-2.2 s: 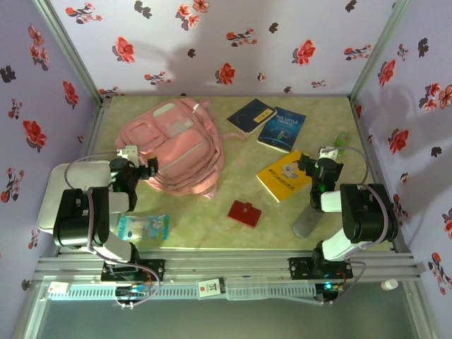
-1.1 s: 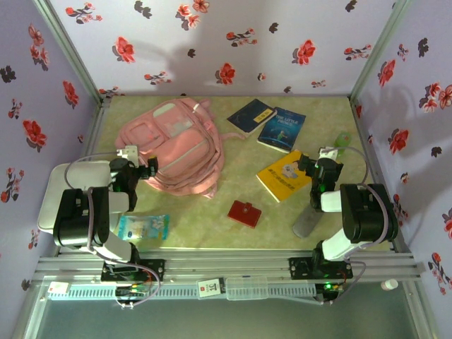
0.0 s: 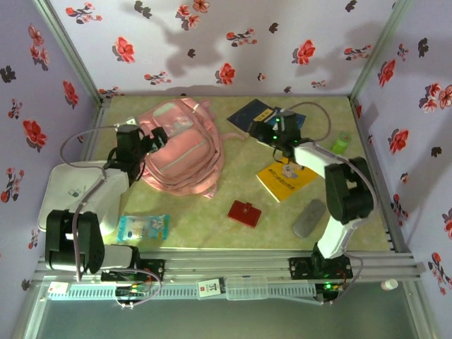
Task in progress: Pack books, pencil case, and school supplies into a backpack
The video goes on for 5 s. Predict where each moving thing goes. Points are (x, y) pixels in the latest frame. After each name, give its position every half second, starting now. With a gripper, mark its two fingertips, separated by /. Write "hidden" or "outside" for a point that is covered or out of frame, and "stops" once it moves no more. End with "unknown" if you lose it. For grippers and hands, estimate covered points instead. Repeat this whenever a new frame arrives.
pink backpack: (172, 146) (172, 146) (181, 145) (191, 146) (194, 146) (194, 146) (194, 147) (192, 148) stops
navy book with yellow label: (251, 117) (251, 117) (253, 116) (257, 116) (261, 117) stops
left gripper: (161, 130)/(158, 140) (172, 148)/(166, 157) (177, 147)/(171, 154) (183, 138)/(177, 146) (207, 148)/(199, 153) (224, 163)/(214, 161) (223, 167)/(217, 164) (218, 166)/(214, 164) (210, 163)/(207, 162) (203, 161)/(200, 159) (201, 159)/(198, 157)
right gripper: (251, 126)/(256, 134) (213, 127)/(219, 134) (222, 140)/(226, 146) (233, 145)/(239, 153) (245, 140)/(253, 149) (263, 140)/(270, 150) (265, 145)/(273, 154) (259, 144)/(269, 154) (247, 144)/(256, 153) (234, 148)/(241, 155) (231, 154)/(237, 159)

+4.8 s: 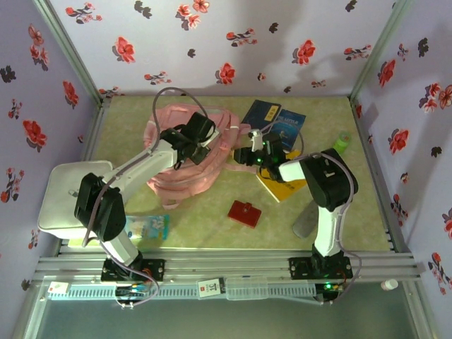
pink backpack: (191, 150) (191, 150) (192, 151) (193, 151) (197, 147) (199, 143) stops
left gripper: (201, 159)/(198, 157) (201, 159)/(198, 157) (199, 159)/(196, 158) (198, 160)/(196, 158) (207, 155)/(204, 153) (214, 153)/(211, 151) (214, 153)/(211, 151) (210, 152)/(208, 150) stops
right gripper: (233, 152)/(239, 158) (229, 157)/(234, 161) (229, 157)/(232, 161) (230, 162)/(233, 165) (228, 169)/(231, 173) (222, 178)/(225, 181) (234, 161)/(242, 169) (234, 141)/(244, 155) (230, 143)/(239, 157) (228, 142)/(237, 157) (226, 142)/(235, 158)

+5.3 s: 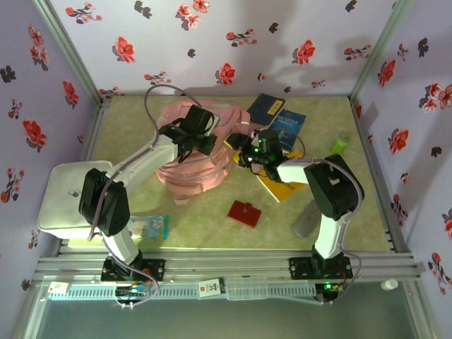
pink backpack: (201, 145) (199, 144) (197, 143) (192, 140) (189, 139) (185, 138) (181, 136) (181, 136) (182, 135) (182, 135) (190, 134)
left gripper: (210, 150)/(207, 149) (211, 150)/(207, 151) (213, 153)/(208, 157) (221, 166)/(214, 171) (217, 161)/(213, 165) (212, 159)/(209, 162) (208, 157)/(205, 160) (194, 166)/(191, 169) (195, 169)/(192, 171) (195, 170)/(192, 172) (189, 173)/(186, 175)
right gripper: (225, 141)/(234, 158) (221, 144)/(230, 158) (218, 146)/(225, 157) (214, 144)/(219, 151) (211, 140)/(215, 147) (205, 140)/(208, 146) (198, 140)/(202, 145) (198, 141)/(202, 147) (198, 140)/(203, 146) (198, 140)/(203, 146) (213, 139)/(219, 147)

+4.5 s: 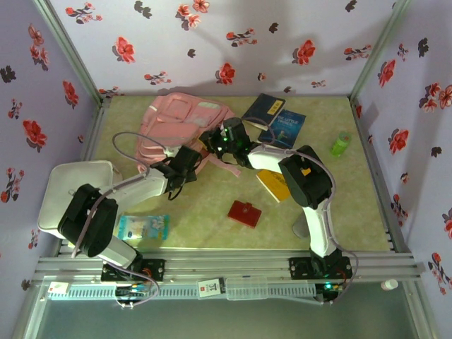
pink backpack: (182, 135) (190, 134) (195, 134) (198, 135) stops
left gripper: (195, 170)/(192, 172) (189, 173)/(186, 175) (194, 171)/(191, 173) (201, 169)/(198, 171) (204, 168)/(201, 170) (205, 167)/(202, 169) (209, 166)/(206, 168) (215, 165)/(212, 167) (217, 166)/(214, 168) (210, 169)/(208, 171) (198, 170)/(195, 172)
right gripper: (198, 140)/(203, 146) (213, 139)/(219, 147) (230, 137)/(240, 151) (221, 152)/(231, 167) (222, 150)/(233, 163) (228, 143)/(240, 154) (230, 143)/(241, 156) (227, 147)/(238, 165) (226, 152)/(236, 170) (228, 157)/(235, 170) (230, 159)/(237, 169)

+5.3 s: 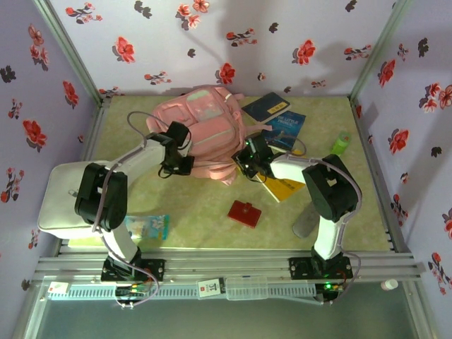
pink backpack: (199, 131) (200, 131) (201, 131) (197, 132) (182, 134) stops
yellow book: (287, 175) (287, 175) (287, 175) (287, 175) (287, 175) (287, 175) (287, 175) (285, 176) (273, 177) (254, 179) (254, 179)
left gripper: (189, 169)/(186, 171) (178, 164)/(175, 166) (170, 159)/(167, 160) (163, 155)/(160, 156) (151, 151)/(148, 152) (150, 144)/(143, 150) (176, 141)/(165, 149) (205, 147)/(193, 154) (218, 145)/(206, 153) (222, 146)/(210, 153) (242, 160)/(229, 163)
right gripper: (232, 158)/(238, 167) (235, 158)/(239, 164) (236, 157)/(240, 163) (230, 159)/(235, 165) (211, 160)/(218, 169) (224, 146)/(237, 160) (255, 149)/(267, 161) (259, 155)/(272, 167) (249, 159)/(262, 171) (238, 159)/(252, 174) (256, 172)/(267, 184)

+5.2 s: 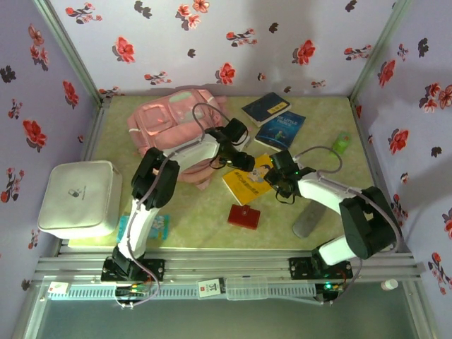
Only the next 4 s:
yellow book: (254, 179) (253, 177) (252, 176) (252, 176) (253, 175) (254, 171) (255, 167) (244, 153) (213, 126)
left gripper: (251, 166)/(238, 167) (250, 171)/(235, 172) (248, 176)/(232, 177) (247, 176)/(231, 177) (248, 174)/(232, 177) (249, 169)/(237, 173) (250, 163)/(243, 168) (237, 151)/(232, 156) (206, 129)/(203, 133)
right gripper: (264, 178)/(273, 189) (263, 171)/(272, 180) (262, 163)/(271, 172) (263, 169)/(271, 176) (264, 170)/(272, 177) (263, 168)/(272, 176) (262, 166)/(271, 175) (258, 156)/(270, 171) (241, 136)/(249, 157)

